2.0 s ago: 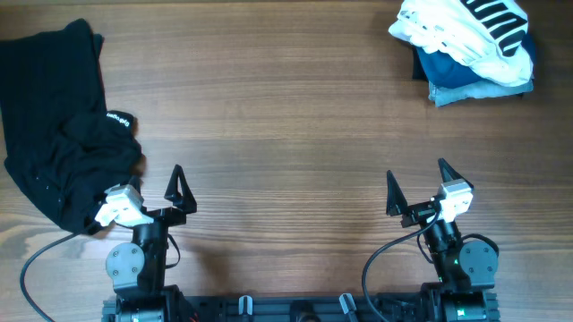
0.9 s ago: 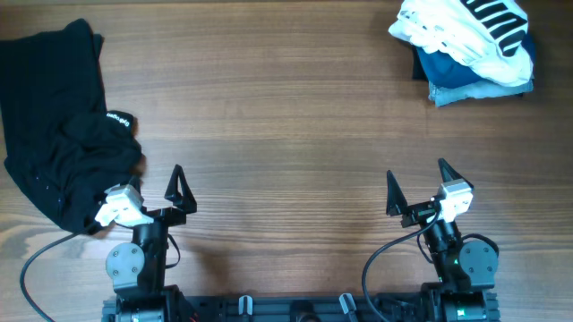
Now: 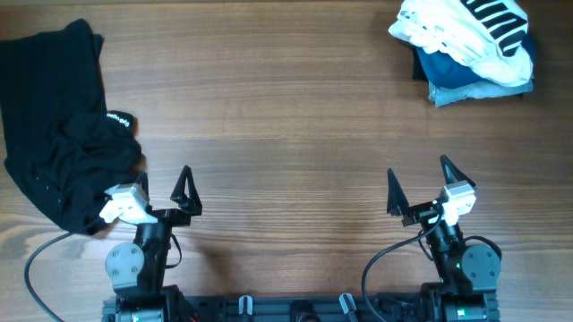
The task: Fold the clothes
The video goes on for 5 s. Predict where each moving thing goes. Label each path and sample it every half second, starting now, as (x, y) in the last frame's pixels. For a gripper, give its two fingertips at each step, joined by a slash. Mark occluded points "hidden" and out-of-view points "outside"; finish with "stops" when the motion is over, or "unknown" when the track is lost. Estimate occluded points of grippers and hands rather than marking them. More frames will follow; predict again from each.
black t-shirt: (64, 125) (64, 125) (64, 125) (64, 125) (64, 125) (64, 125) (94, 104) (152, 94) (216, 89) (228, 86) (226, 102)
robot's left gripper: (144, 172)/(185, 168) (135, 147)/(178, 134) (136, 109)/(178, 94) (105, 108)/(140, 92) (121, 120)/(141, 115) (125, 126)/(126, 126) (138, 35)/(138, 35) outside outside outside (259, 18)/(259, 18)
robot's right gripper: (393, 170)/(441, 157) (394, 144)/(443, 128) (353, 102)/(385, 94) (346, 109)/(372, 105) (347, 109)/(372, 105) (348, 109)/(373, 105) (348, 109)/(373, 106) (346, 107)/(371, 102) (391, 88)/(412, 87) (351, 89)/(371, 76) (310, 90)/(326, 72)

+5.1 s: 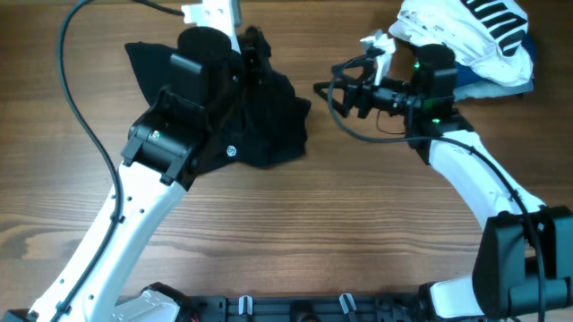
black t-shirt: (226, 106) (235, 72) (243, 77) (246, 80) (237, 79) (252, 77) (278, 58) (264, 80) (283, 106) (285, 20) (282, 82)
robot's left gripper: (260, 34)/(261, 34) outside outside outside outside outside outside (54, 8)/(55, 8) outside outside (158, 82)/(158, 82)
robot's right gripper: (317, 86)/(333, 69) (343, 83)/(360, 76) (292, 109)/(307, 99) (273, 124)/(285, 111) (250, 132)/(259, 122) (328, 83)/(328, 83) (384, 28)/(384, 27) (433, 25)/(434, 25) outside outside (362, 52)/(363, 52)

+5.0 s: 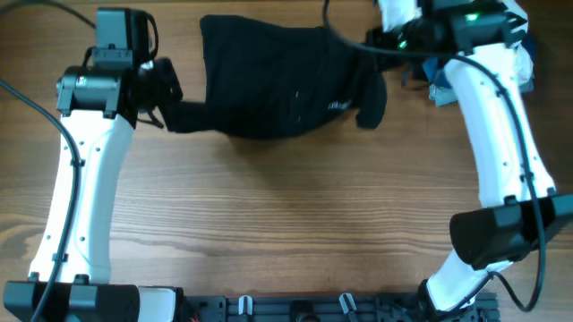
black t-shirt: (282, 82) (277, 106) (277, 106) (277, 106) (277, 106) (277, 106) (282, 116) (286, 126) (286, 126) (286, 126) (303, 126)
robot's left gripper: (158, 82)/(158, 82) (157, 140)/(178, 131) (154, 116)/(183, 103) (121, 109)/(152, 88) (123, 109)/(154, 88) (123, 109)/(155, 88) (122, 105)/(154, 83) (121, 106)/(156, 83) (161, 150)/(189, 136) (166, 96)/(198, 86) (179, 60)/(215, 59)
robot's right gripper: (362, 52)/(363, 52) (354, 145)/(368, 143) (324, 112)/(351, 101) (274, 126)/(297, 109) (257, 124)/(274, 109) (269, 124)/(269, 124) (292, 180)/(292, 180) (259, 196)/(288, 183) (303, 111)/(337, 104) (325, 140)/(360, 141) (360, 141)/(393, 151)

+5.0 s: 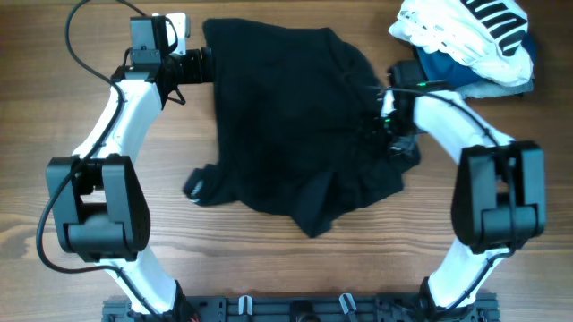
black t-shirt: (300, 126) (343, 131) (346, 131) (337, 130) (275, 125) (246, 133) (255, 127) (270, 116) stops
robot's left gripper: (179, 61)/(215, 60) (208, 46)/(240, 50) (258, 48)/(286, 59) (234, 62)/(265, 73) (149, 115)/(182, 104) (125, 152)/(154, 132) (102, 110)/(139, 89) (101, 103)/(136, 83) (100, 121)/(134, 97) (130, 170)/(147, 144) (139, 157)/(139, 157)
robot's right gripper: (354, 142)/(387, 151) (391, 129)/(428, 141) (377, 113)/(417, 120) (377, 112)/(418, 119) (374, 105)/(414, 112) (334, 135)/(365, 137) (343, 137)/(344, 137) (400, 81)/(400, 81) (373, 75)/(413, 78) (336, 88)/(375, 91) (334, 108)/(367, 109)

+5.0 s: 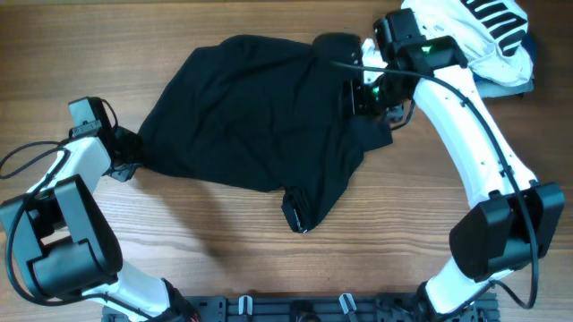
black t-shirt: (270, 116) (270, 116) (270, 116) (270, 116) (271, 113) (273, 90) (262, 89) (257, 75) (282, 9) (264, 51) (248, 82)
robot's left gripper: (139, 157)/(139, 157) (139, 157)/(139, 156) (139, 157)/(139, 156) (139, 157)/(139, 156) (141, 160)/(141, 160) (63, 83)/(63, 82) (11, 52)/(11, 51) outside outside (123, 65)/(123, 65) (117, 126)/(118, 126)
robot's right gripper: (334, 113)/(366, 115) (298, 205)/(326, 196) (286, 232)/(312, 216) (300, 222)/(324, 208) (317, 212)/(317, 211) (415, 71)/(415, 71) (505, 68)/(505, 68) outside outside (372, 31)/(372, 31) (324, 107)/(325, 107)

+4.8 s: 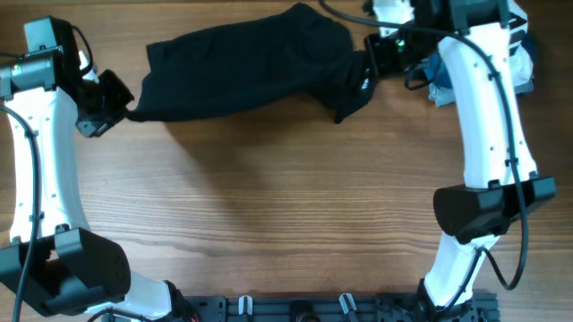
black t-shirt: (255, 68) (242, 100) (244, 115) stops
robot's left gripper: (126, 112)/(126, 112) (127, 160)/(127, 160) (105, 174)/(114, 165) (101, 182)/(125, 159) (104, 179)/(126, 158) stops
robot's right gripper: (362, 73)/(362, 73) (334, 156)/(335, 156) (330, 194)/(339, 192) (360, 107)/(384, 112) (362, 95)/(378, 103) (365, 102)/(366, 103) (284, 118)/(318, 113) (323, 101)/(345, 99) (323, 119)/(336, 117) (326, 120)/(326, 120) (325, 100)/(337, 99)

